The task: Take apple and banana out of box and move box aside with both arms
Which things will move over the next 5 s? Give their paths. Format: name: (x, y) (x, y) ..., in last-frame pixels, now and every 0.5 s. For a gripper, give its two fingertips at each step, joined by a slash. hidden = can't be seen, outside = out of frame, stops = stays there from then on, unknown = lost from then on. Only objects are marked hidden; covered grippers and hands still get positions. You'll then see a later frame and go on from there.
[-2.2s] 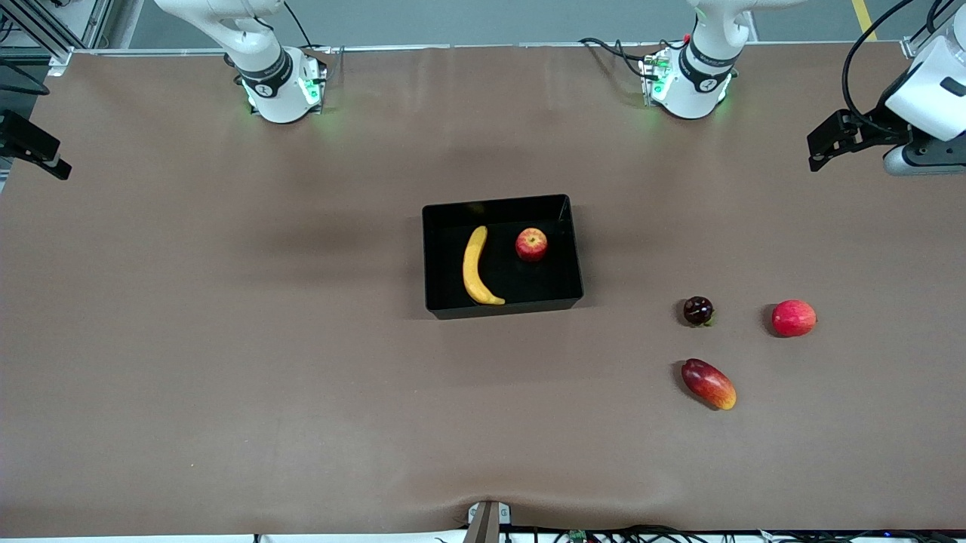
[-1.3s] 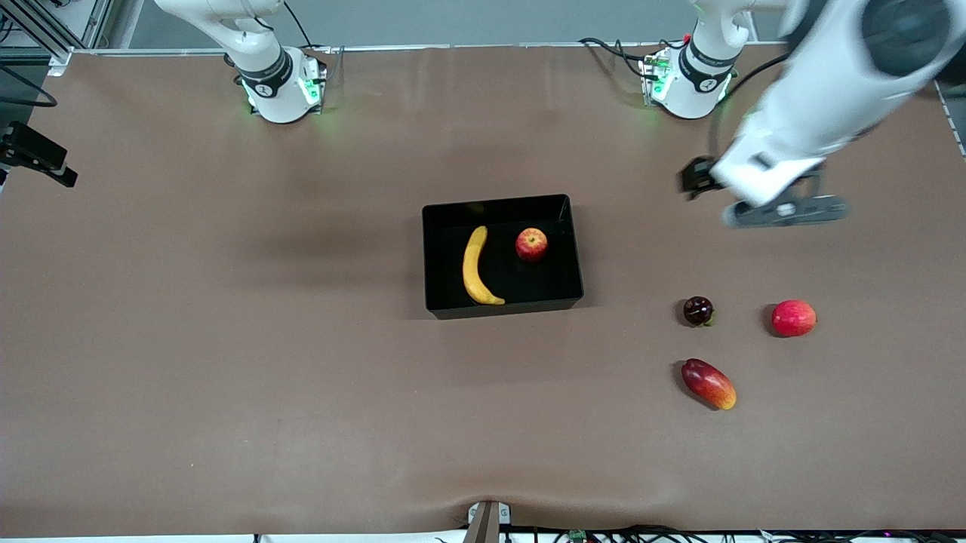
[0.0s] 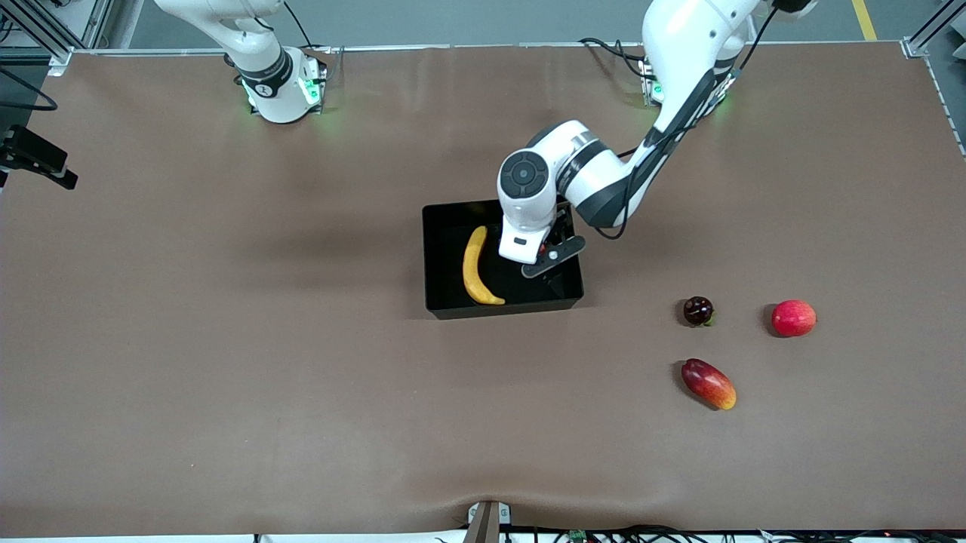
red-yellow apple: hidden (532, 244) (534, 243) hidden (714, 286) (760, 329) (741, 347) stops
robot's left gripper: (518, 251)/(553, 232) (516, 258)/(548, 240) (521, 258)/(548, 244) (588, 267)/(623, 254) (712, 301)/(750, 292) (749, 344)/(783, 339) (728, 357)/(759, 354) (730, 362)/(773, 358) (635, 323)/(682, 320) (523, 280)/(567, 279) (468, 271)/(509, 269)

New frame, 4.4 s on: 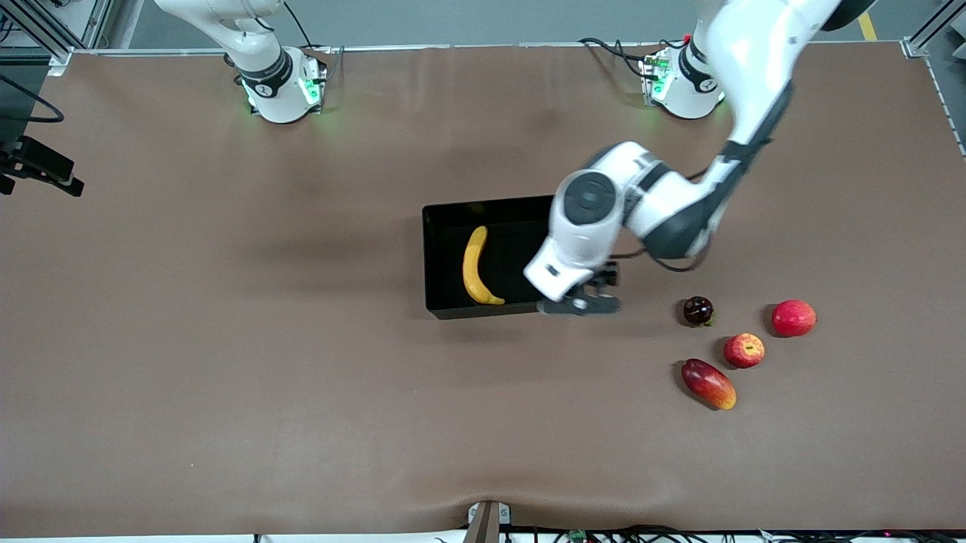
yellow banana: (478, 267) (478, 267) (478, 267) (480, 268) (483, 269) (518, 280) (607, 306) (719, 342) (813, 374) (799, 385) (786, 396)
black box: (503, 256) (503, 256) (503, 256) (503, 257) (503, 259) (503, 259) (503, 259) (503, 259) (501, 260) (492, 267) (464, 274)
robot's left gripper: (550, 289)/(595, 288) (478, 272)/(520, 271) (453, 269)/(492, 266) (454, 271)/(488, 268) (462, 275)/(476, 274) (482, 278)/(499, 276) (591, 306)/(610, 306) (712, 335)/(733, 339) (797, 366)/(816, 374) (788, 385)/(804, 396) (771, 385)/(786, 396)
robot's right gripper: (14, 188)/(78, 190) (14, 189)/(78, 191) (16, 191)/(80, 193) (17, 191)/(81, 193) (18, 192)/(82, 194) (26, 189)/(89, 191) (137, 200)/(197, 196) (331, 243)/(380, 245) (392, 265)/(435, 268) (418, 273)/(433, 274) (396, 271)/(398, 272)

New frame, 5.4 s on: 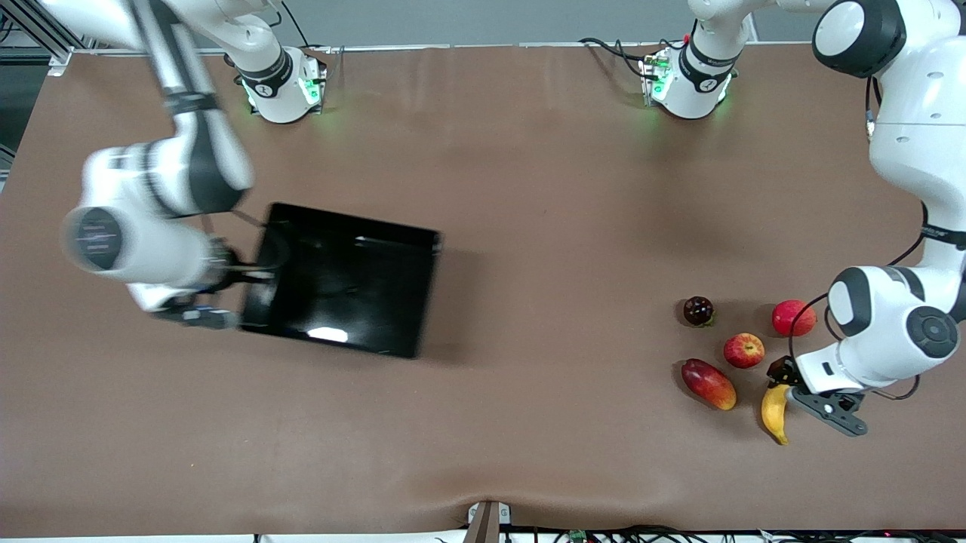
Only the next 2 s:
black box: (341, 281) (252, 287) (245, 286) (239, 286) (232, 285)
robot's left gripper: (775, 386)/(811, 407) (823, 374)/(879, 391) (863, 312)/(927, 315) (855, 246)/(921, 242) (823, 195)/(888, 192)
robot's right gripper: (259, 277)/(262, 277) (177, 290)/(179, 290) (150, 288)/(155, 288) (90, 306)/(130, 300) (47, 227)/(118, 216)

